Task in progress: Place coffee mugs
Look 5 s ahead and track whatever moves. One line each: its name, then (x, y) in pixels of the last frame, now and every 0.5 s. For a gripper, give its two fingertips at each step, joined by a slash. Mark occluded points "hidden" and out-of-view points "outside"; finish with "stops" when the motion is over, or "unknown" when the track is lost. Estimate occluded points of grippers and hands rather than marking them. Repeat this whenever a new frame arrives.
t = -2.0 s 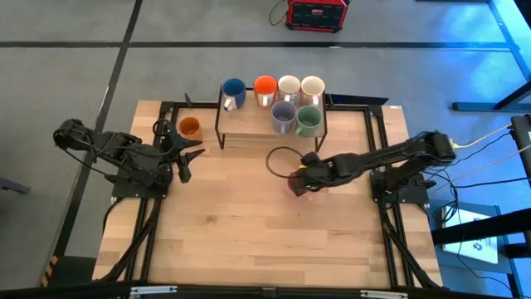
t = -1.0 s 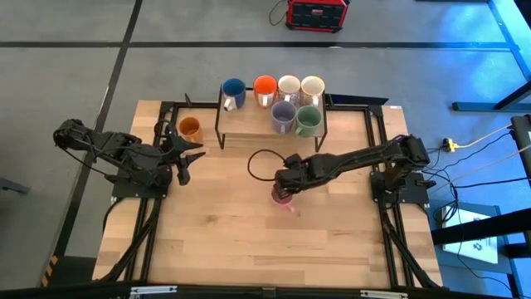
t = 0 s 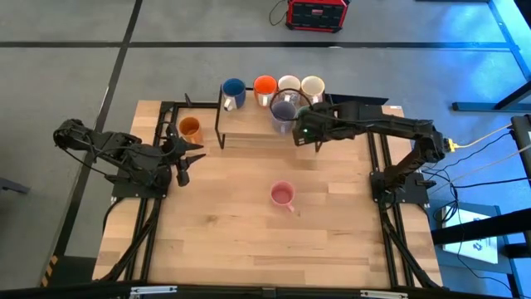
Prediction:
robot's right gripper: (307, 135)/(319, 132) (311, 131)/(322, 127) (320, 128)/(332, 124) (312, 119)/(325, 116) (319, 117)/(331, 115) (324, 112)/(336, 109) (320, 108)/(332, 105) (292, 111)/(304, 109) (294, 114)/(305, 111) (298, 112)/(310, 109) (290, 114)/(302, 110)

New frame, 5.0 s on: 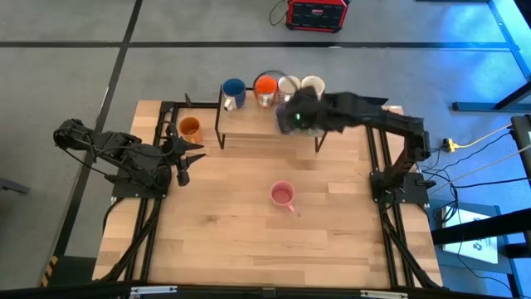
pink mug: (283, 195) (283, 195) (283, 195) (283, 195) (279, 194) (268, 186) (260, 176) (260, 156) (260, 136) (260, 123) (260, 121)
robot's left gripper: (204, 147)/(206, 154) (210, 160)/(211, 166) (215, 169)/(216, 175) (217, 175)/(217, 182) (217, 177)/(217, 184) (212, 178)/(212, 184) (196, 172)/(195, 178) (193, 171)/(192, 177) stops
robot's right gripper: (290, 114)/(302, 110) (280, 189)/(289, 181) (292, 220)/(301, 212) (290, 212)/(297, 203) (286, 209)/(290, 204) (283, 206)/(284, 206) (262, 191)/(263, 190) (260, 157)/(261, 157) (258, 146)/(259, 146) (259, 137)/(260, 137) (263, 133)/(264, 133)

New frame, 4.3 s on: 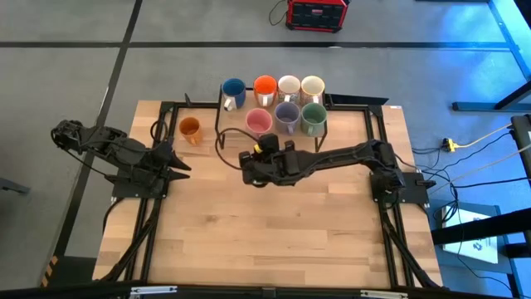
robot's left gripper: (192, 171)/(191, 177) (192, 170)/(191, 176) (192, 170)/(191, 176) (192, 170)/(191, 176) (192, 169)/(191, 176) (202, 161)/(204, 170) (197, 135)/(203, 141) (192, 129)/(198, 134) (194, 129)/(199, 133) (195, 134)/(198, 137) (196, 141)/(197, 142)
robot's right gripper: (259, 141)/(260, 140) (262, 136)/(263, 136) (263, 133)/(265, 133) (258, 135)/(265, 134) (259, 145)/(269, 142) (285, 187)/(295, 181) (308, 206)/(317, 201) stops

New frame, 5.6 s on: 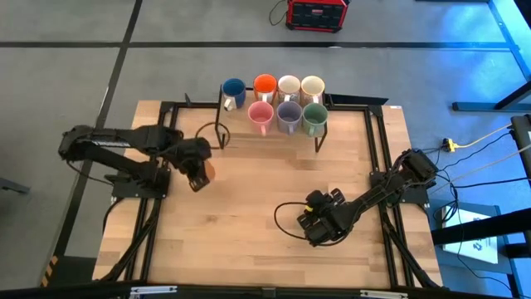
solid orange mug: (202, 169) (218, 143) (231, 121) (233, 118) stops
robot's left gripper: (201, 174)/(202, 175) (227, 144)/(227, 145) (233, 131)/(233, 132) (236, 125)/(236, 126) (236, 124)/(237, 127) (235, 121)/(237, 127) (232, 119)/(233, 124) (222, 150)/(222, 150) (221, 152)/(221, 153) (218, 156)/(218, 157) (213, 160)/(213, 160)
robot's right gripper: (308, 205)/(316, 199) (307, 206)/(314, 200) (303, 209)/(311, 203) (302, 209)/(310, 203) (302, 209)/(309, 203) (302, 209)/(310, 203) (305, 192)/(311, 184) (305, 181)/(305, 180) (326, 169)/(326, 168) (338, 170)/(338, 168) (336, 178)/(336, 177)

